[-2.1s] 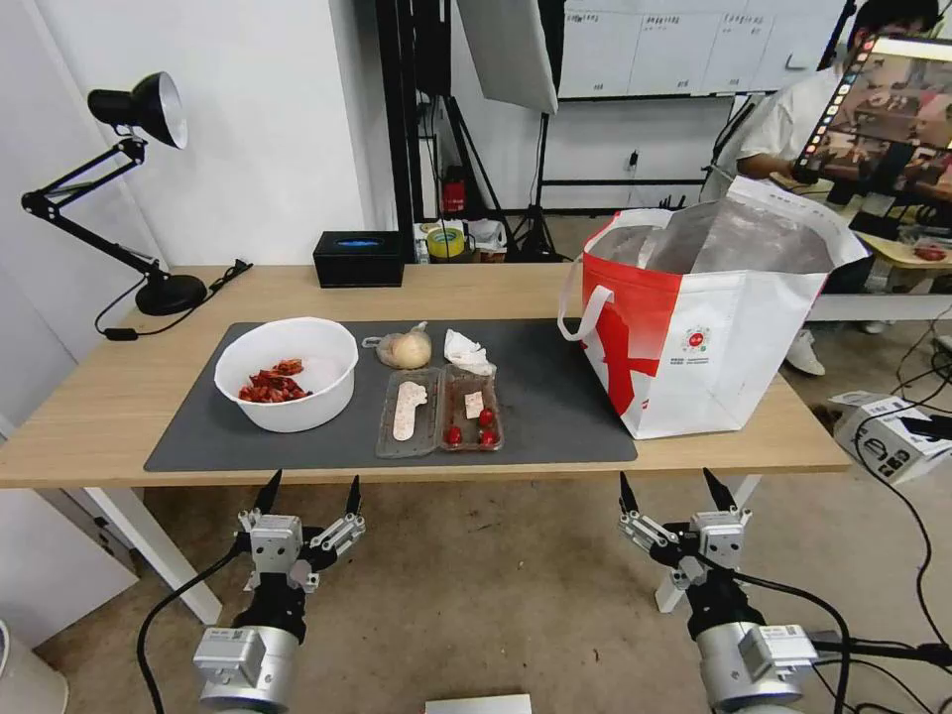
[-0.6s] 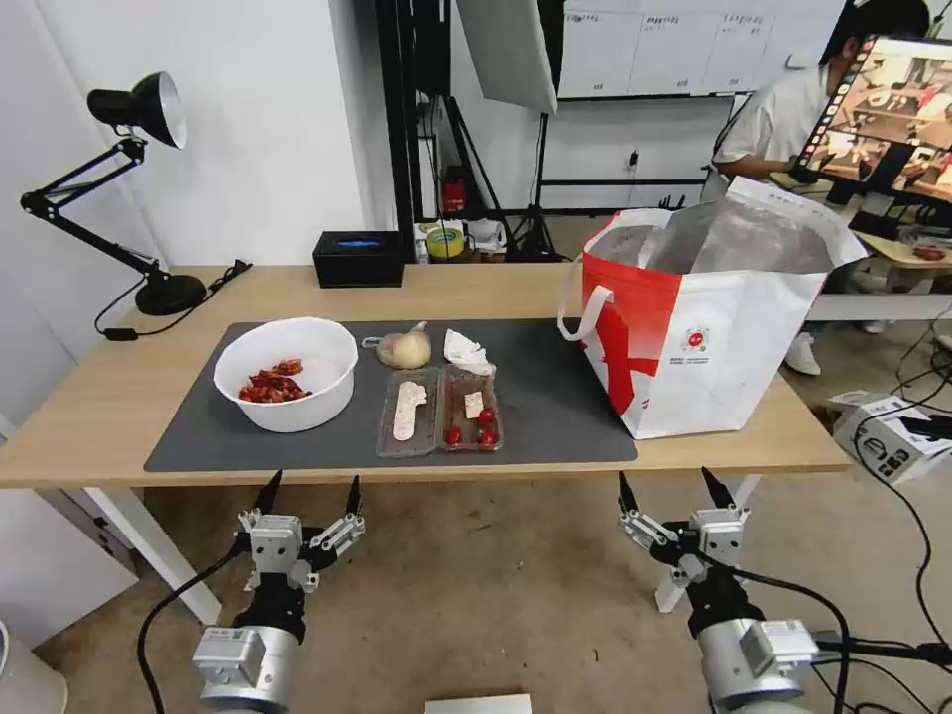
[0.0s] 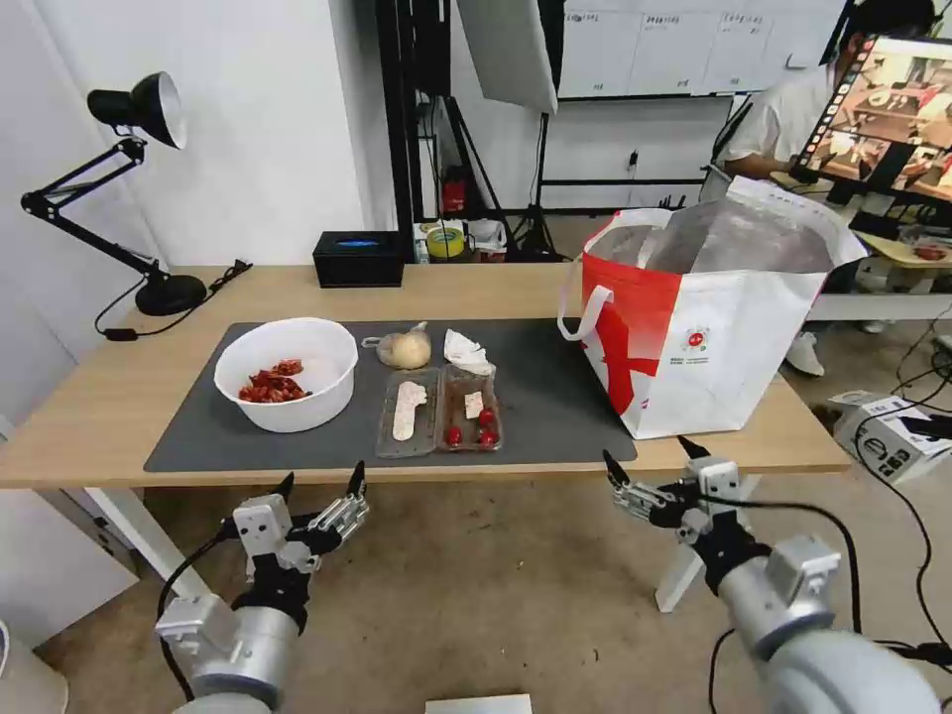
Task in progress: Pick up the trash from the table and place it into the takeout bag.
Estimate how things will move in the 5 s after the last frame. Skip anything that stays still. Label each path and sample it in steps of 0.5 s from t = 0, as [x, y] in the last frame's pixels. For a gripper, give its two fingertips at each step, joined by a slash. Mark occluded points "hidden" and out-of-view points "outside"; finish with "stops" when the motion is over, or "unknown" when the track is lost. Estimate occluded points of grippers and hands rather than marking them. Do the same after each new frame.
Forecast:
robot's left gripper: [290, 479]/[363, 465] [304, 479]/[373, 463] [318, 471]/[379, 450] [352, 469]/[386, 426] [390, 472]/[407, 422] [398, 476]/[418, 427] [413, 468]/[435, 420] [417, 463]/[439, 416] [421, 460]/[442, 412] [412, 443]/[431, 395] [409, 419]/[423, 371]
robot's right gripper: [679, 441]/[606, 456] [660, 439]/[592, 456] [656, 439]/[589, 455] [650, 443]/[583, 460] [653, 444]/[587, 461] [649, 446]/[584, 463] [654, 444]/[588, 461] [656, 448]/[590, 464] stops

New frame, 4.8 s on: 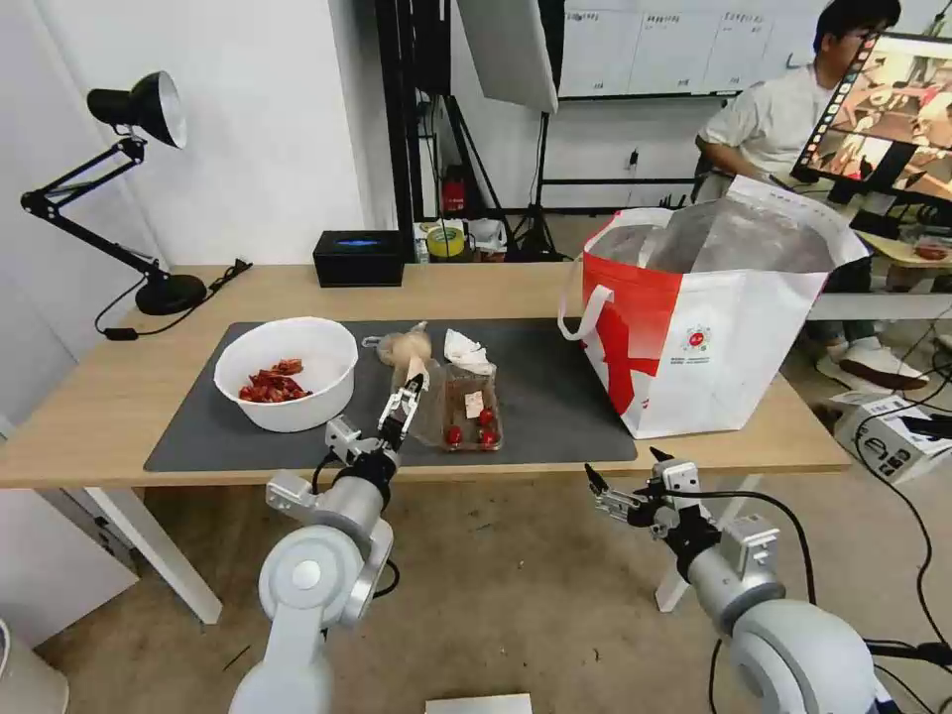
clear plastic clamshell container: [445, 403] [457, 404] [470, 405] stops
robot's left gripper: [407, 424]/[421, 376] [420, 413]/[434, 365] [451, 410]/[470, 364] [446, 395]/[482, 368] [458, 388]/[479, 399] [490, 399]/[490, 399] [482, 404]/[482, 404] [469, 408]/[469, 408] stops
robot's right gripper: [653, 453]/[588, 468] [655, 451]/[590, 467] [662, 450]/[596, 465] [665, 451]/[598, 465] [657, 436]/[596, 441] [645, 432]/[590, 429] [609, 403]/[566, 390] [566, 390]/[532, 366] [539, 394]/[502, 367] [513, 397]/[475, 371] [496, 398]/[456, 372]

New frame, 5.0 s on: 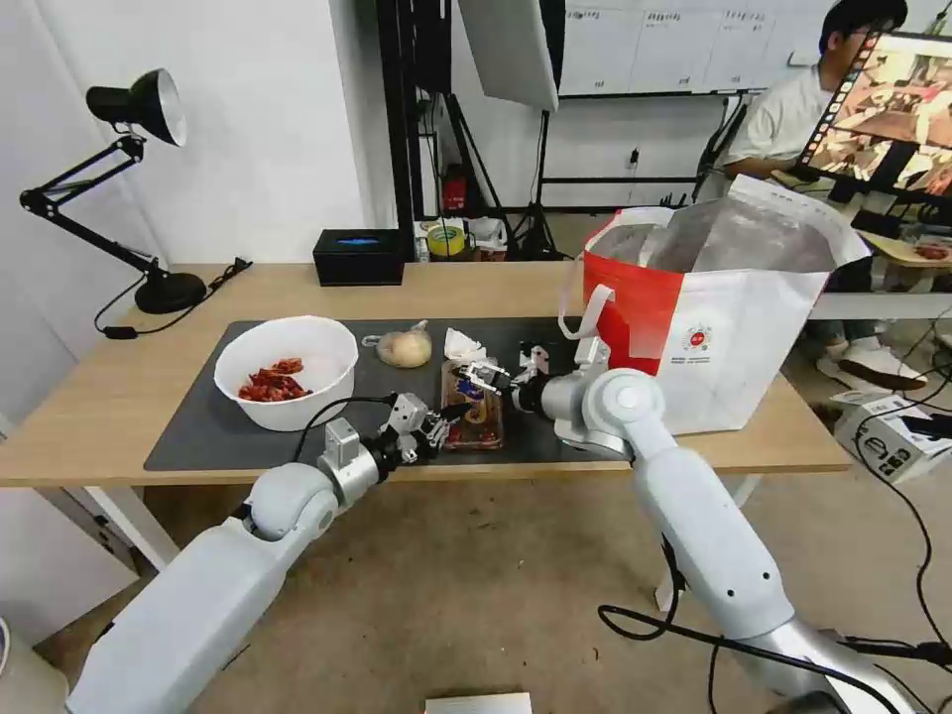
clear plastic clamshell container: [473, 405] [473, 405] [464, 405] [472, 390] [480, 376] [543, 296] [629, 199] [662, 208] [675, 224] [654, 252] hidden
robot's left gripper: [470, 405]/[470, 406] [473, 406]/[473, 406] [474, 406]/[475, 406] [463, 402]/[463, 403] [408, 403]/[416, 408] [337, 417]/[375, 437] [316, 437]/[373, 461] stops
robot's right gripper: [496, 398]/[456, 372] [485, 404]/[445, 377] [476, 403]/[455, 389] [470, 399]/[470, 398] [477, 383]/[477, 383] [523, 291]/[523, 291] [678, 161]/[678, 161] [732, 170]/[732, 170] [699, 206]/[699, 206] [690, 226]/[688, 225] [689, 249]/[665, 227]

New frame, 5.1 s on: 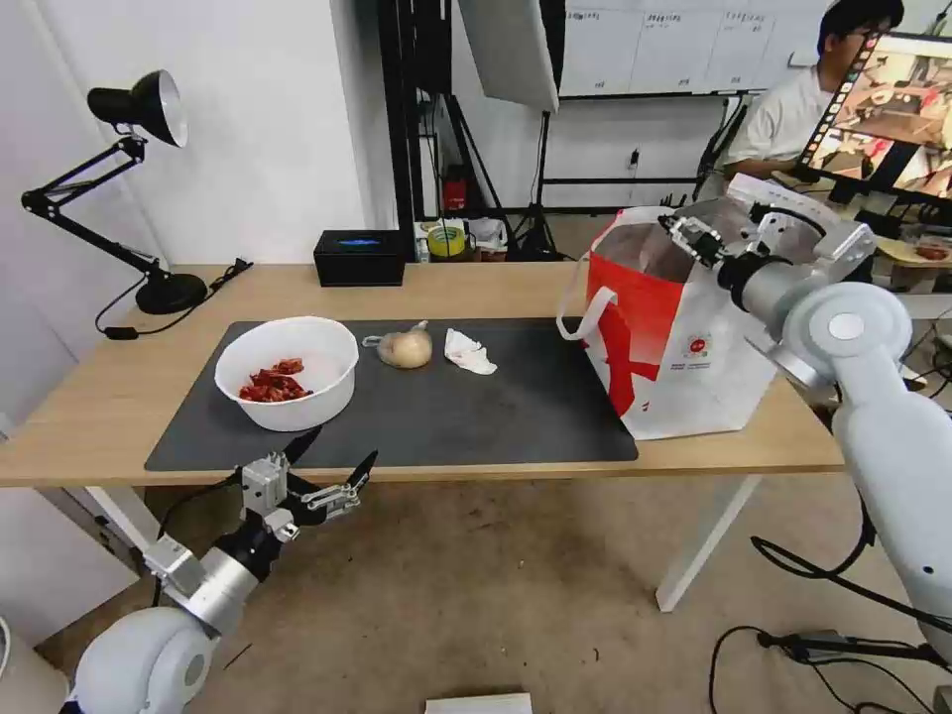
robot's left gripper: [318, 431]/[376, 455] [313, 428]/[372, 452] [296, 431]/[356, 455] [278, 462]/[338, 482] [271, 483]/[331, 504] [266, 490]/[326, 509] [263, 490]/[323, 508] [274, 483]/[332, 502] stops
robot's right gripper: [691, 248]/[663, 221] [688, 201]/[645, 166] [626, 301]/[569, 316] [631, 387]/[571, 406] [637, 433]/[577, 446] [625, 461]/[567, 473] [607, 461]/[549, 475] [549, 374]/[494, 391] [526, 328]/[474, 338] [502, 328]/[454, 341] [483, 333]/[438, 348]

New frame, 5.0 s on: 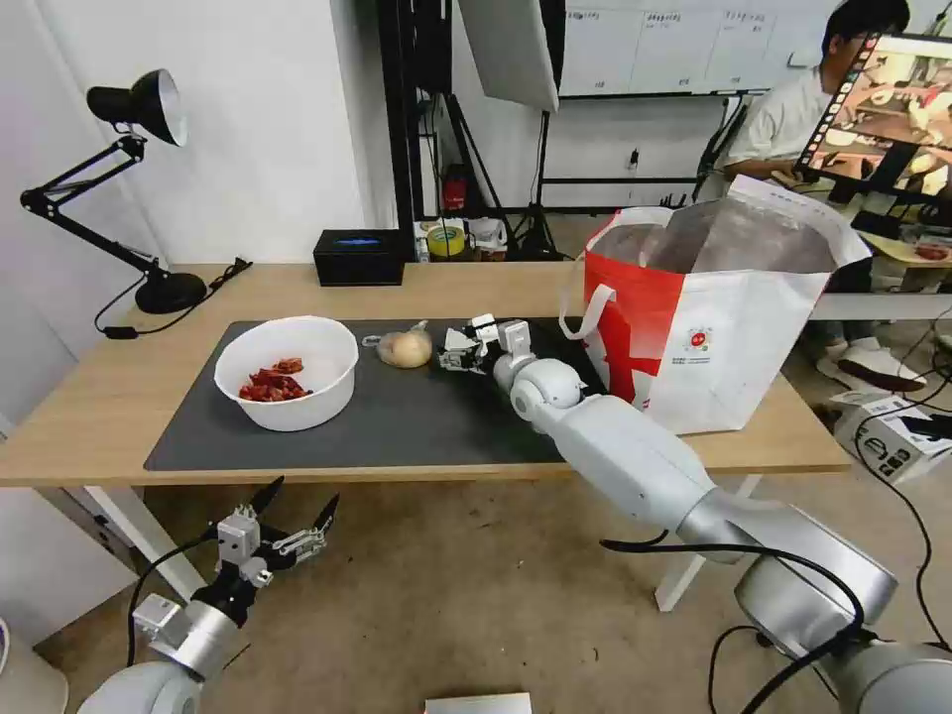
crumpled white tissue: [469, 353] [469, 353] [467, 350] [466, 348] [467, 343] [467, 336] [503, 283] [637, 159] [697, 167] [702, 178] hidden
robot's left gripper: [280, 481]/[338, 498] [283, 481]/[340, 499] [286, 482]/[342, 499] [288, 481]/[345, 499] [294, 482]/[350, 501] [293, 480]/[350, 499] [290, 482]/[348, 501] [298, 485]/[357, 505] stops
robot's right gripper: [483, 333]/[438, 348] [476, 339]/[432, 354] [480, 343]/[437, 358] [480, 343]/[447, 355] [467, 347]/[459, 350] [464, 340]/[464, 340] [493, 298]/[493, 298] [623, 179]/[622, 179] [692, 180]/[691, 180] [700, 192]/[680, 192] [712, 197]/[656, 197]

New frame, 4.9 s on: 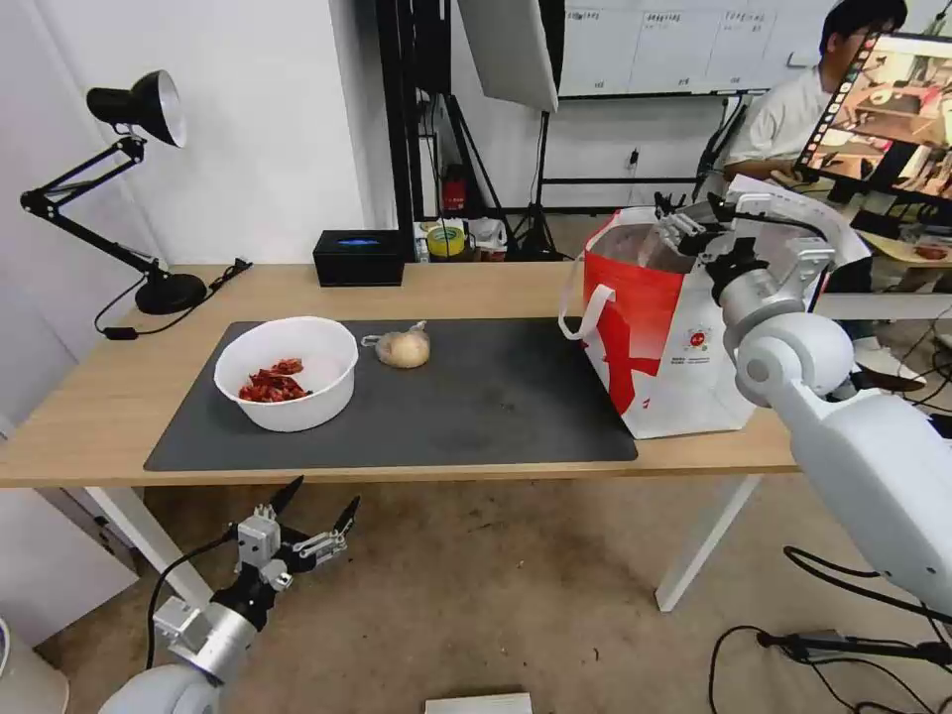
robot's left gripper: [300, 480]/[358, 500] [298, 479]/[357, 499] [298, 482]/[357, 501] [292, 487]/[352, 505] [285, 489]/[346, 506] [284, 489]/[344, 506] [286, 487]/[346, 504] [285, 488]/[345, 505] [291, 482]/[349, 500] [281, 481]/[340, 498] [273, 479]/[332, 495]
robot's right gripper: [710, 196]/[660, 197] [695, 203]/[627, 209] [647, 281]/[579, 298] [640, 390]/[576, 406] [638, 443]/[575, 456] [631, 458]/[570, 470] [631, 459]/[570, 472] [623, 458]/[563, 472] [568, 384]/[513, 403] [494, 324]/[443, 342] [439, 301]/[390, 316]

